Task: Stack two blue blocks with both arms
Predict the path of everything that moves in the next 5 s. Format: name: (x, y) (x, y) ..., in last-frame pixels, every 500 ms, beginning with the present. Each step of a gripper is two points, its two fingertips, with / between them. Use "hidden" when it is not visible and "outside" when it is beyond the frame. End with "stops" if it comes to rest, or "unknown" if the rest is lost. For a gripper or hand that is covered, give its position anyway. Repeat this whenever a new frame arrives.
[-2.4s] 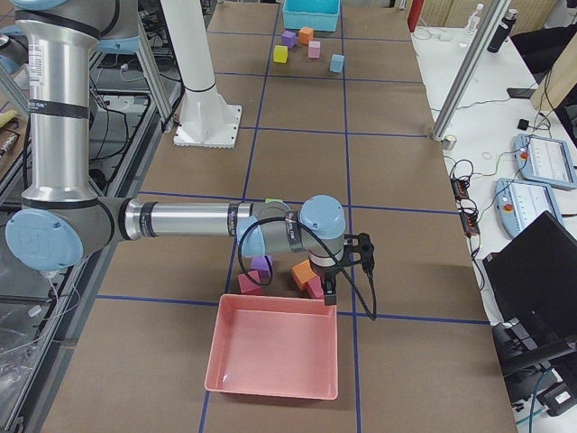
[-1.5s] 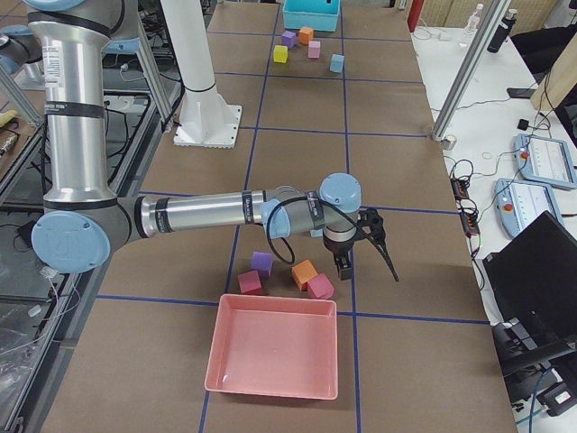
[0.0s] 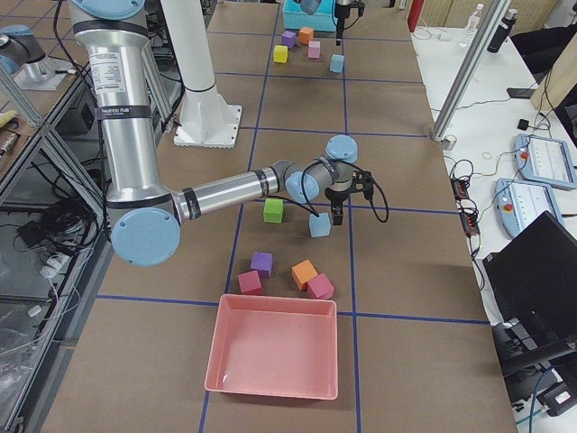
light blue block: (319, 225) (319, 225) (319, 225) (319, 225) (319, 225) (319, 224) (319, 224) (319, 223) (320, 219) (325, 208) (331, 196)
robot's left gripper: (338, 36)/(337, 44) (337, 41)/(336, 50) (336, 44)/(334, 53) (337, 46)/(335, 55) (339, 50)/(337, 58) (336, 54)/(334, 63) (335, 56)/(332, 65) stops
robot's right gripper: (333, 200)/(335, 223) (328, 203)/(331, 224) (324, 205)/(328, 226) (322, 208)/(325, 229) (320, 209)/(324, 230) (319, 210)/(323, 230) (317, 212)/(321, 232) (316, 213)/(320, 232) (318, 213)/(321, 228) (318, 213)/(322, 225) (325, 204)/(328, 216)

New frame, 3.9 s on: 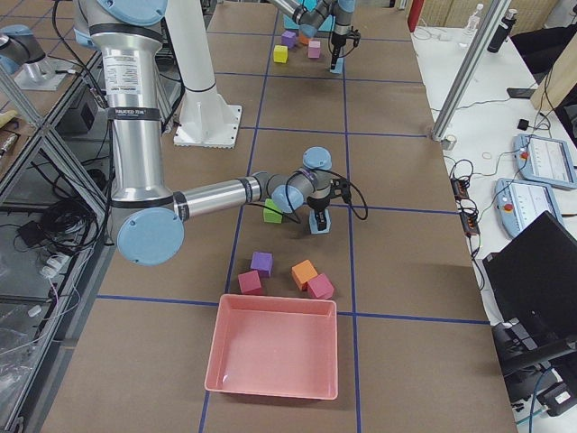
light blue block: (319, 222) (324, 210) (330, 198) (334, 185) (333, 156) (333, 139) (333, 129) (331, 125) (327, 125) stops
robot's left gripper: (333, 62)/(331, 68) (334, 62)/(333, 68) (336, 61)/(335, 66) (338, 58)/(338, 63) (340, 57)/(340, 62) (340, 58)/(341, 63) (340, 58)/(341, 63) (340, 58)/(341, 63) (340, 58)/(341, 64) (340, 58)/(341, 64) (339, 70)/(340, 76)
robot's right gripper: (317, 214)/(321, 229) (318, 213)/(322, 226) (322, 208)/(326, 220) (332, 179)/(335, 190) (332, 150)/(333, 160) (332, 134)/(332, 143) (334, 122)/(333, 131) (331, 119)/(330, 128) (326, 121)/(326, 129) (326, 118)/(326, 130) (342, 112)/(341, 127)

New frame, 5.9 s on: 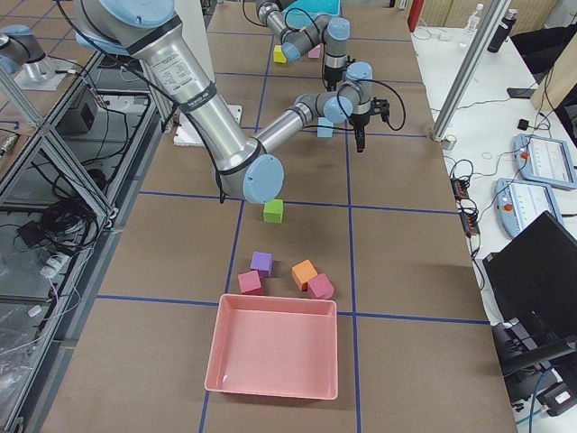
robot's left gripper: (329, 101)/(329, 108) (322, 107)/(322, 114) (321, 110)/(321, 117) (322, 111)/(322, 118) (322, 111)/(322, 118) (322, 112)/(322, 119) (323, 112)/(323, 120) (325, 108)/(325, 120) (332, 98)/(332, 109) (342, 74)/(343, 83) (350, 28)/(346, 38)
robot's right gripper: (358, 134)/(360, 151) (357, 137)/(360, 153) (357, 137)/(360, 154) (357, 138)/(360, 154) (357, 138)/(359, 154) (357, 138)/(359, 154) (356, 138)/(359, 154) (357, 137)/(360, 154) (360, 142)/(365, 159) (362, 159)/(369, 177) (368, 195)/(371, 218)

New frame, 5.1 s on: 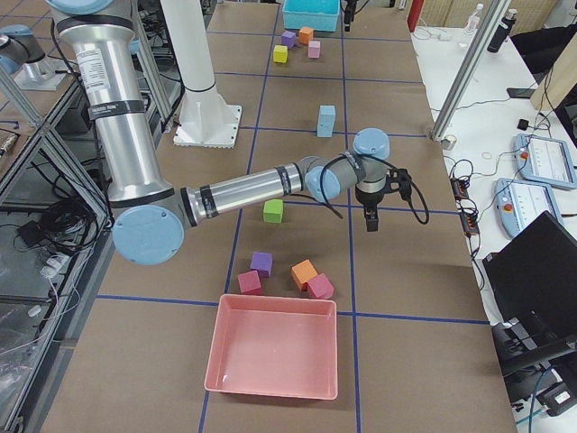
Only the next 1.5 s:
robot's left gripper: (350, 20)/(346, 30) outside/(343, 6) outside outside/(324, 0)
robot's right gripper: (366, 206)/(371, 231) (347, 254)/(349, 283) (339, 263)/(338, 294) (337, 264)/(336, 295)

